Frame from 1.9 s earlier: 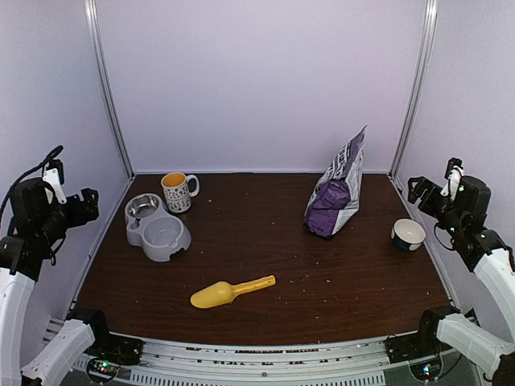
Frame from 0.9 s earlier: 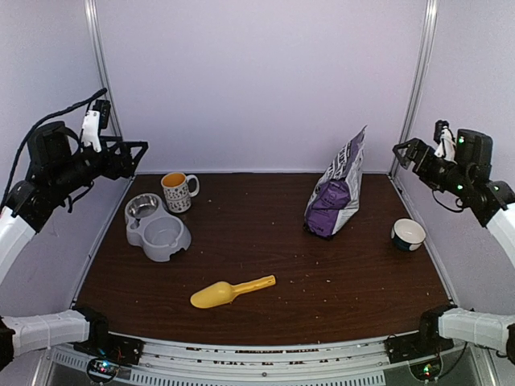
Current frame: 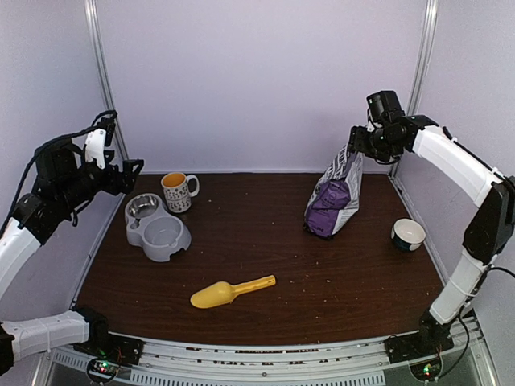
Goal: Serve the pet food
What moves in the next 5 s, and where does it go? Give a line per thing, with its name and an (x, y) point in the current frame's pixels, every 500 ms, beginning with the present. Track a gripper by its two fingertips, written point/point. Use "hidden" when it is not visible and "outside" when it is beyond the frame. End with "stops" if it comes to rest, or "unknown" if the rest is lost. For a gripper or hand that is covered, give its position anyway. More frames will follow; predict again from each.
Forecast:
purple pet food bag: (336, 193) (337, 195) (346, 198) (323, 214) (307, 224) (297, 236) (293, 239) stops
left gripper: (143, 161)/(131, 161) (142, 160)/(129, 160) (137, 158)/(123, 159) (143, 163)/(131, 163) (201, 160)/(188, 160) (269, 176)/(258, 173) (278, 186)/(270, 182) (269, 191)/(265, 187) (270, 188)/(266, 185) (272, 187)/(268, 185) (273, 190)/(269, 188)
right gripper: (348, 148)/(354, 135) (355, 150)/(358, 143) (352, 153)/(355, 148) (326, 173)/(330, 170) (310, 187)/(313, 184) (289, 201)/(293, 199) (281, 206)/(285, 204) (278, 207)/(281, 205) stops

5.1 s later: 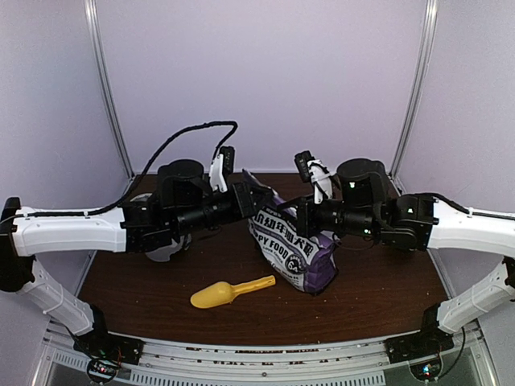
left gripper: (273, 191)/(270, 189) (276, 194)/(274, 192) (279, 196)/(277, 195) (278, 196)/(276, 194) (278, 195)/(276, 194) (278, 195)/(276, 194) (278, 196)/(276, 194) (278, 198)/(277, 197) (277, 201)/(274, 198) (275, 199)/(272, 196) (276, 196)/(273, 194)
right gripper: (277, 208)/(280, 206) (279, 209)/(282, 207) (281, 211)/(284, 207) (283, 205)/(285, 201) (285, 200)/(286, 195) (274, 205)/(278, 199) (277, 203)/(280, 198) (279, 200)/(282, 196) (282, 196)/(284, 192) (279, 198)/(282, 195) (276, 202)/(279, 199)

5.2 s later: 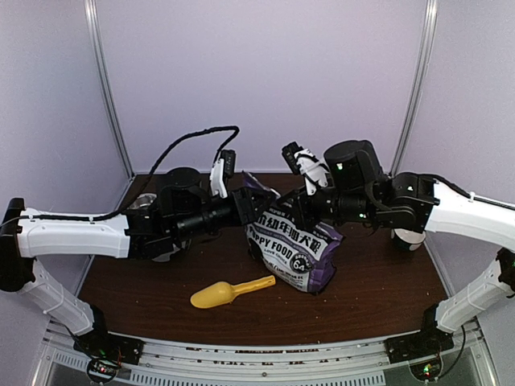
left gripper: (276, 195)/(274, 193) (276, 194)/(274, 192) (277, 193)/(275, 192) (278, 193)/(275, 191) (278, 193)/(275, 191) (278, 193)/(275, 192) (277, 196)/(275, 194) (276, 197)/(273, 195) (275, 192)/(271, 190) (269, 190)/(264, 188) (263, 193)/(261, 192)
right gripper: (275, 203)/(278, 200) (277, 204)/(279, 201) (278, 204)/(281, 201) (278, 205)/(281, 201) (274, 199)/(277, 194) (271, 201)/(277, 195) (277, 195)/(281, 190) (281, 190)/(285, 186) (280, 192)/(283, 188) (270, 204)/(273, 200) (269, 211)/(272, 206)

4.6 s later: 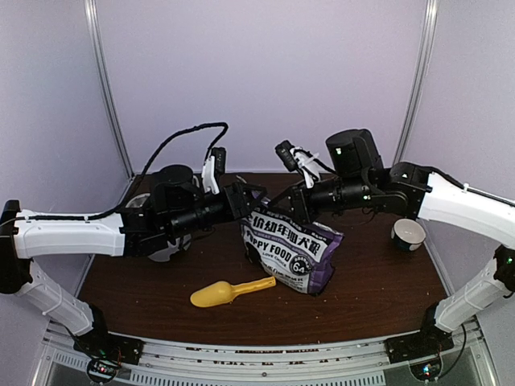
purple pet food bag: (289, 240) (289, 240) (282, 244) (279, 245) (279, 245) (279, 245) (284, 241) (308, 225) stops
left gripper: (266, 190)/(262, 188) (262, 195)/(260, 193) (260, 192)/(258, 190) (259, 191)/(257, 189) (260, 191)/(257, 189) (260, 190)/(258, 189) (269, 177)/(265, 175) (266, 162)/(263, 158) (270, 173)/(266, 170) (273, 187)/(269, 183) (268, 190)/(264, 186)
right gripper: (268, 207)/(271, 202) (269, 212)/(273, 207) (289, 217)/(288, 211) (293, 221)/(292, 214) (286, 225)/(286, 217) (276, 220)/(280, 213) (284, 202)/(287, 197) (324, 170)/(325, 163) (322, 169)/(324, 162) stops

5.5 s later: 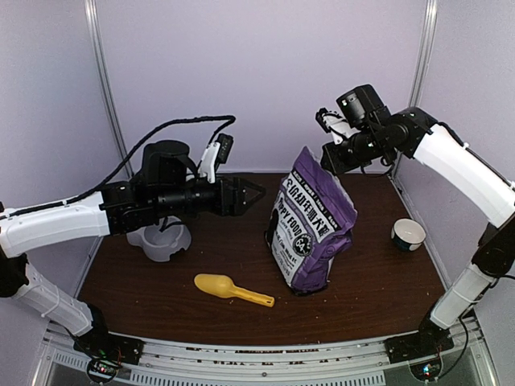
left gripper: (266, 191)/(262, 188) (266, 191)/(262, 188) (268, 189)/(264, 185) (280, 181)/(275, 178) (295, 176)/(288, 172) (308, 178)/(300, 172) (310, 183)/(304, 178) (310, 185)/(307, 181) (311, 184)/(308, 180) (312, 183)/(309, 180) (315, 181)/(311, 178)
right gripper: (321, 167)/(323, 162) (318, 167)/(320, 163) (314, 169)/(317, 165) (307, 173)/(309, 170) (302, 177)/(304, 174) (302, 178)/(304, 175) (301, 178)/(304, 175) (301, 178)/(304, 175) (305, 182)/(307, 178) (309, 186)/(311, 181) (314, 188)/(316, 183)

